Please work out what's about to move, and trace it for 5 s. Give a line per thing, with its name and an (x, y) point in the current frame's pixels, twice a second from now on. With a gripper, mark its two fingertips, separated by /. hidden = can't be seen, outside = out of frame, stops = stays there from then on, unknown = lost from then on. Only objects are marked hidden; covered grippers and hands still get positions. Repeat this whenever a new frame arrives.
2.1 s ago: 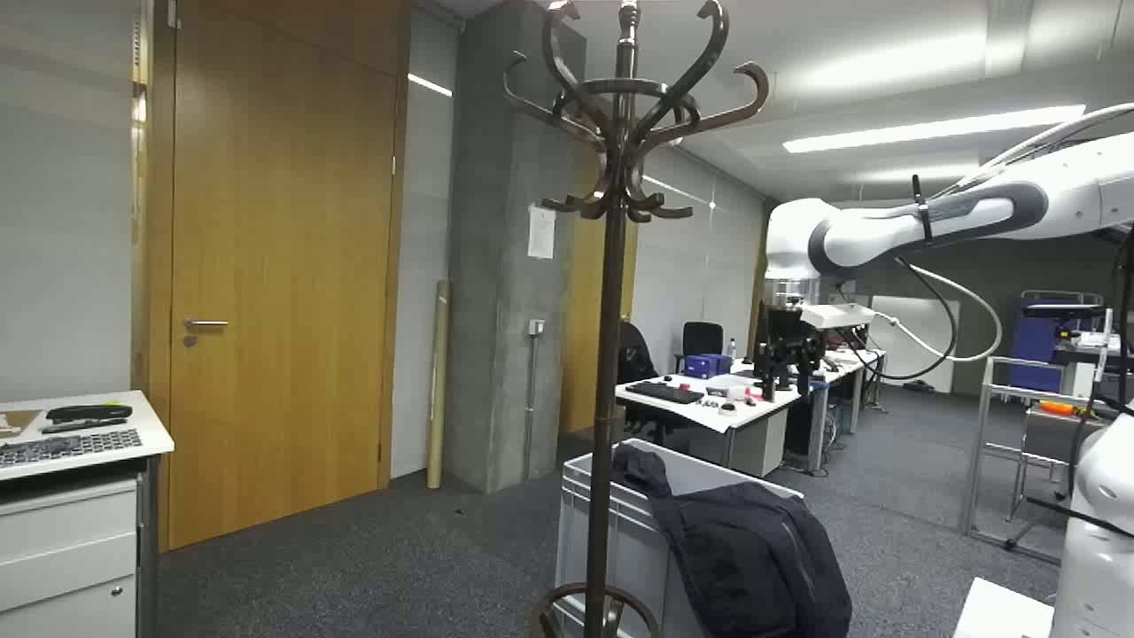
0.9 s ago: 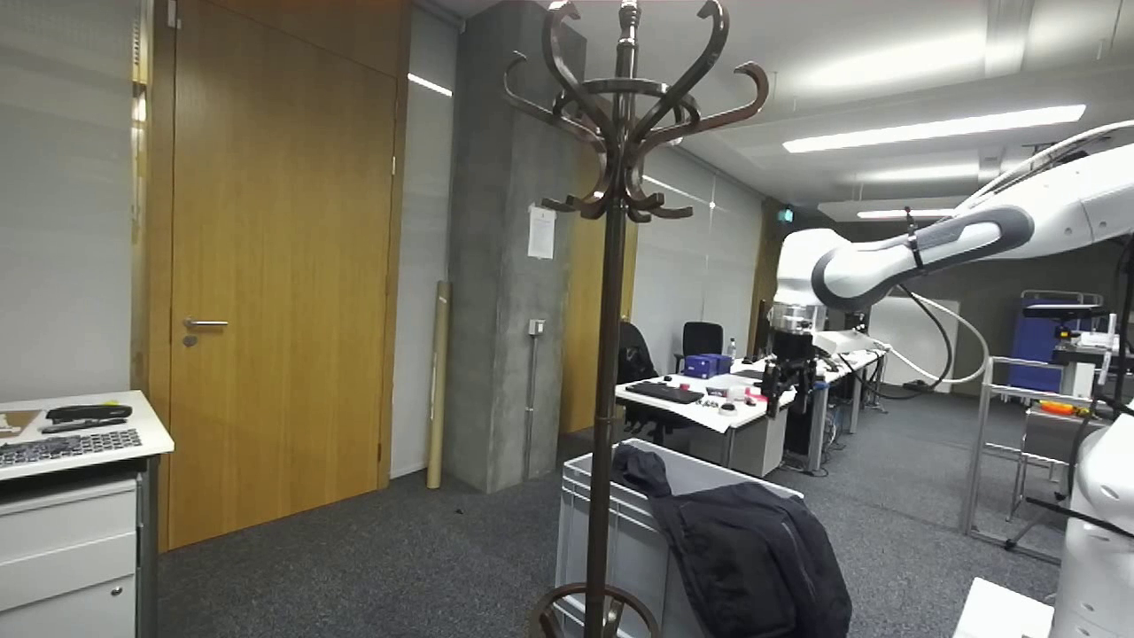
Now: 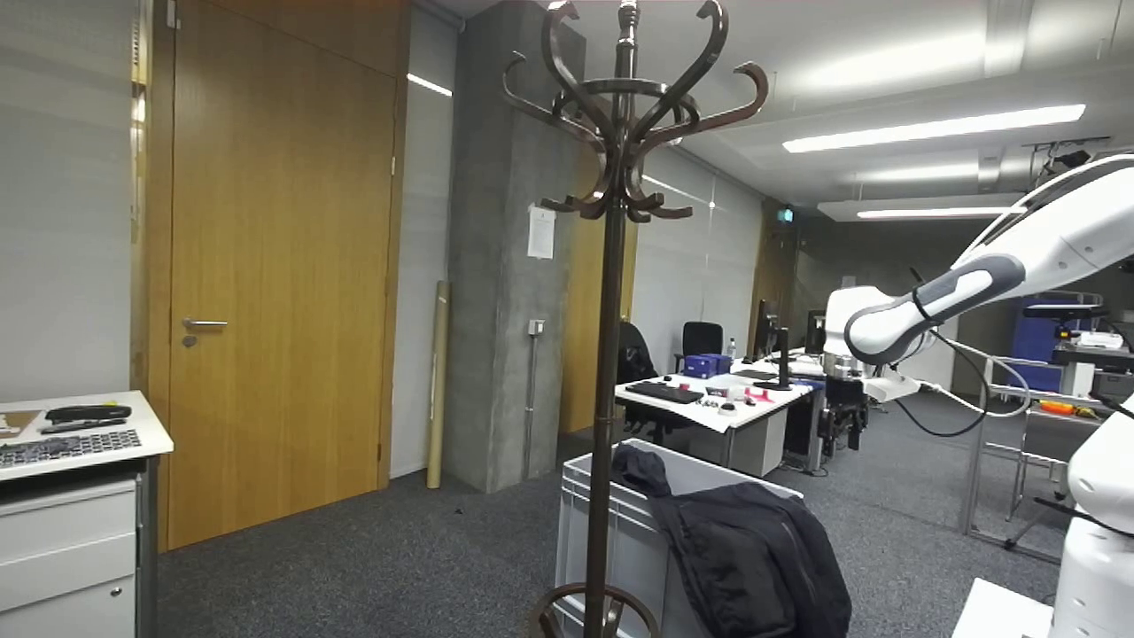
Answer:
gripper: (850, 446)/(828, 456) (843, 443)/(822, 452) (826, 449)/(806, 459) (822, 484)/(802, 496) (820, 495)/(800, 507) (804, 491)/(784, 502) (800, 509)/(779, 520) (797, 523)/(776, 534) (799, 537)/(778, 549) (793, 545)/(779, 554) (786, 544)/(784, 545)

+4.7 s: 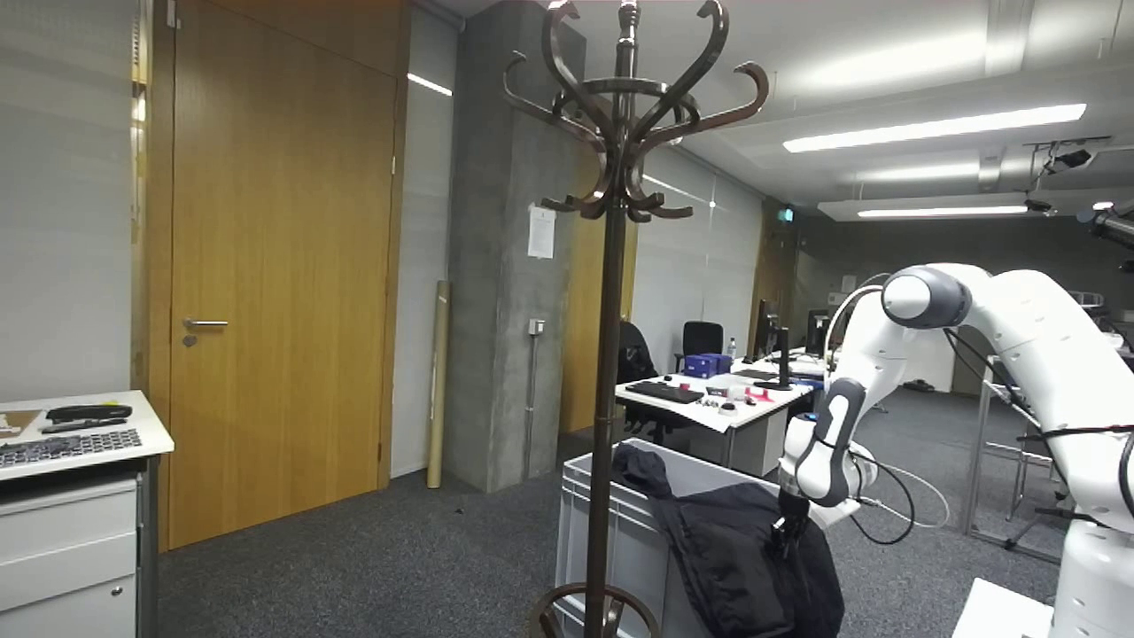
black jacket: (742, 546) (743, 545) (749, 535) (753, 521) (749, 506) (742, 502) (735, 499) (729, 496) (724, 493) (718, 491) (722, 510)
gripper: (789, 547)/(780, 553) (791, 530)/(790, 531) (801, 478)/(799, 479) (774, 433)/(771, 433) (745, 391)/(742, 391) (729, 373)/(727, 373) (726, 375)/(723, 375) (726, 377)/(724, 377) (713, 362)/(711, 362) (685, 354)/(683, 354) (680, 376)/(667, 375)

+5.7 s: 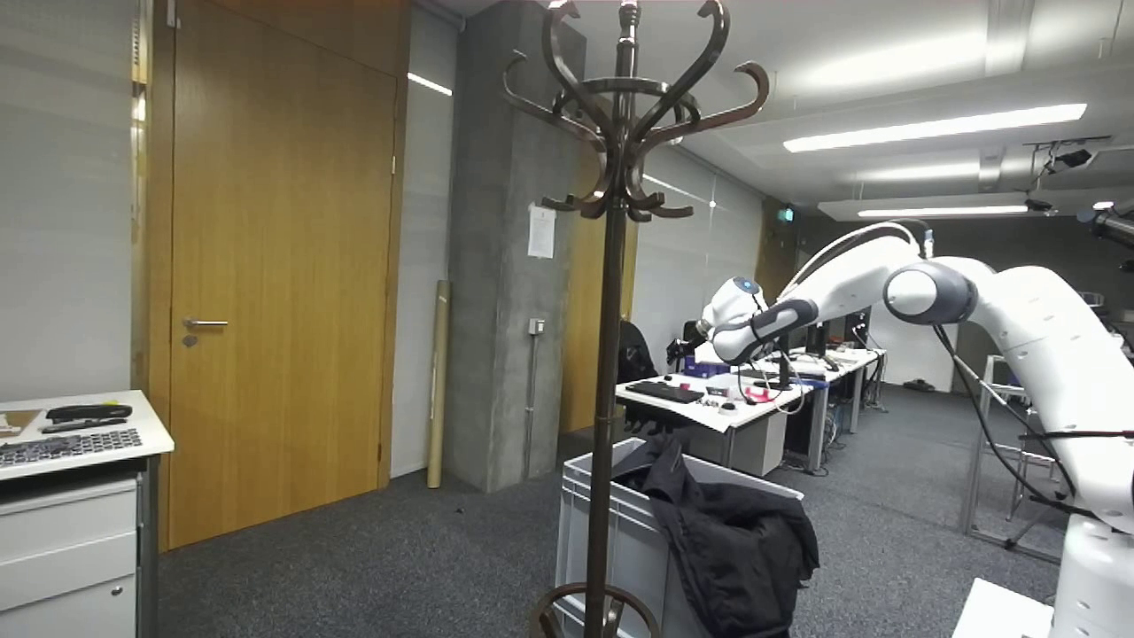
gripper: (697, 365)/(671, 363) (729, 383)/(700, 381) (741, 382)/(712, 381) (734, 403)/(706, 404) (728, 453)/(706, 460) (740, 469)/(726, 479) (749, 479)/(739, 494) (774, 501)/(775, 523) (780, 502)/(783, 527) (758, 521)/(758, 553) (746, 529)/(753, 565)

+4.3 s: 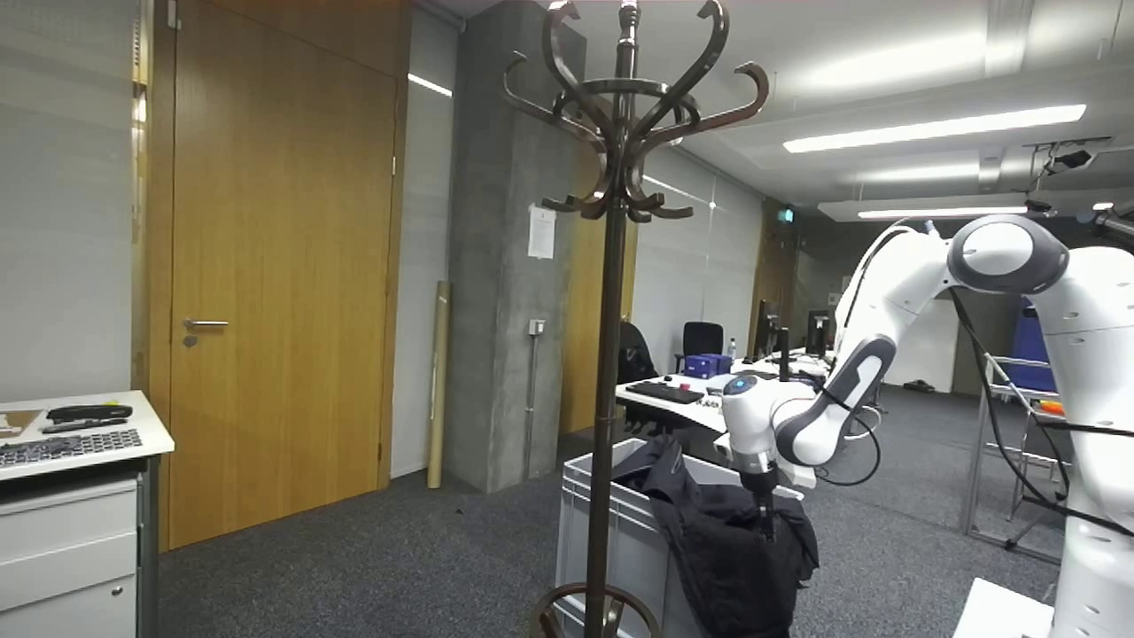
gripper: (767, 507)/(770, 536) (751, 530)/(753, 564) (740, 526)/(750, 562) (732, 519)/(745, 556) (715, 537)/(740, 570) (731, 558)/(767, 581) (727, 565)/(765, 587) (722, 563)/(761, 577) (724, 563)/(764, 574) (723, 569)/(764, 576) (721, 561)/(760, 564)

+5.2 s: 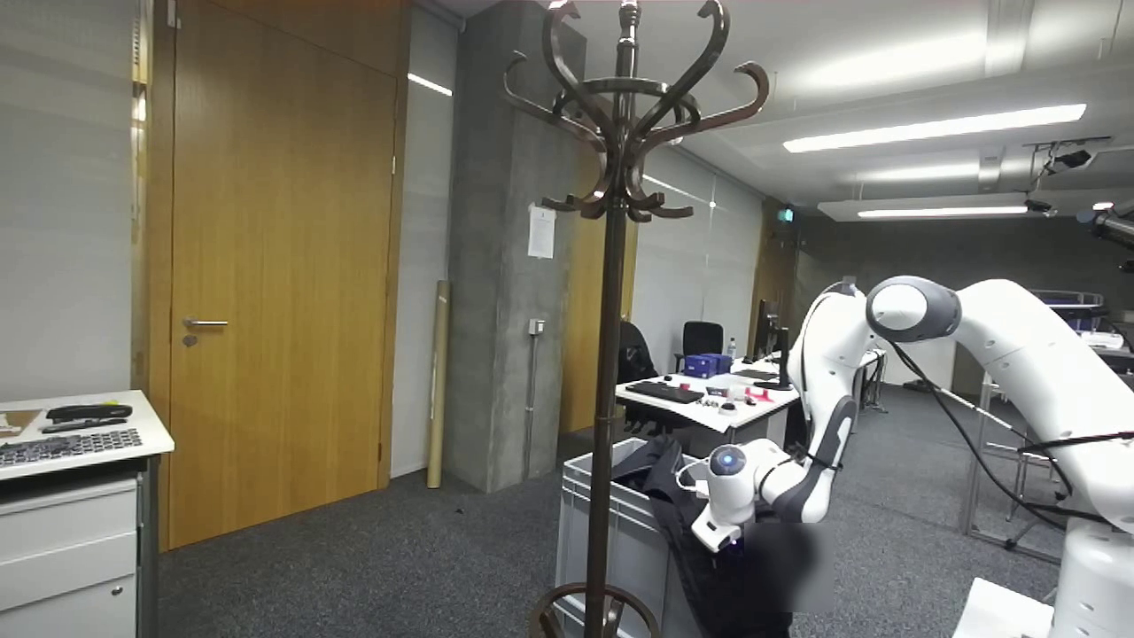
gripper: (716, 563)/(755, 566) (722, 572)/(744, 574) (722, 551)/(722, 552) (713, 541)/(729, 548) (723, 570)/(761, 580) (729, 570)/(769, 575) (727, 570)/(767, 574) (717, 571)/(757, 571) (725, 581)/(763, 578) (737, 580)/(754, 579) (743, 576)/(743, 576)

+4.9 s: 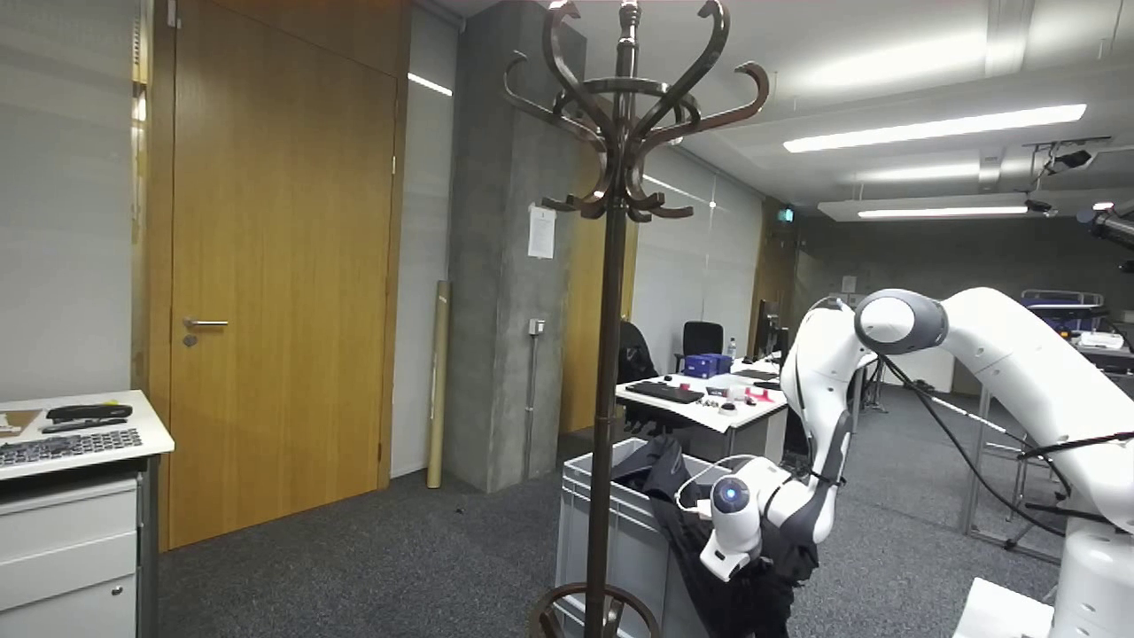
black jacket: (728, 541) (730, 533) (732, 523) (736, 512) (737, 506) (733, 497) (721, 487) (719, 503) (718, 513) stops
gripper: (744, 578)/(745, 578) (737, 555)/(738, 555) (736, 518)/(737, 519) (750, 476)/(751, 476) (762, 459)/(762, 460) (739, 450)/(739, 451) (713, 414)/(713, 415) (707, 412)/(705, 422) (703, 424)/(699, 448) (703, 470)/(704, 498) (703, 496)/(711, 527)

